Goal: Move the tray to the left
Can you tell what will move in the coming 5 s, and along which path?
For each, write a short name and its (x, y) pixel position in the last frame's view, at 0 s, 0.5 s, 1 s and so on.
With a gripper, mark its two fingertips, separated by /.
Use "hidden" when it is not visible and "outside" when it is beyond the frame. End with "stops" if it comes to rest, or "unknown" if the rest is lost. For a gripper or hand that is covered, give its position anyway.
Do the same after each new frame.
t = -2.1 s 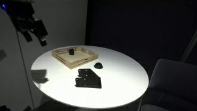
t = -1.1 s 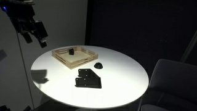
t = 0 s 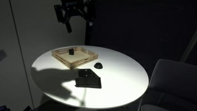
gripper: (90, 33)/(71, 33) (96, 29)/(78, 31) (87, 30)/(71, 31) (80, 40)/(65, 40) (72, 49)/(58, 50) (67, 57)/(52, 58) (63, 62)/(48, 63) (65, 64)/(50, 65) (68, 68)/(53, 70) (69, 69)/(55, 71) (69, 69)/(55, 71)

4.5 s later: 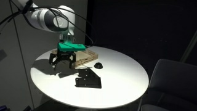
gripper: (69, 69)/(55, 71) (69, 69)/(55, 71) (68, 68)/(54, 70) (65, 66)/(51, 69) (68, 64)/(54, 67) (72, 62)/(59, 64) (70, 62)/(57, 64) (67, 62)/(53, 64) (66, 63)/(53, 65) (68, 63)/(56, 66) (70, 63)/(59, 67)

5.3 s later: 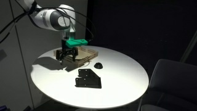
wooden tray: (76, 55) (77, 55) (77, 55) (77, 55) (77, 55) (77, 55) (77, 55) (78, 54) (79, 54) (80, 53) (82, 52)
gripper: (73, 62)/(62, 65) (77, 60)/(67, 63) (82, 58)/(71, 61) (83, 55)/(72, 59) (82, 56)/(71, 60) (80, 60)/(69, 64) (71, 61)/(61, 65) (67, 62)/(58, 65) (69, 61)/(60, 64) (73, 59)/(65, 62) (78, 57)/(72, 60)

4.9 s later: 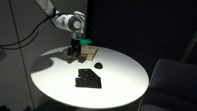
gripper: (77, 58)/(71, 60) (80, 57)/(74, 60) (79, 58)/(73, 60) (74, 55)/(66, 58) (71, 50)/(59, 52) (70, 49)/(58, 50) (70, 53)/(59, 52) (68, 51)/(56, 50) (69, 52)/(58, 51) (66, 52)/(58, 51) (55, 49)/(47, 45)

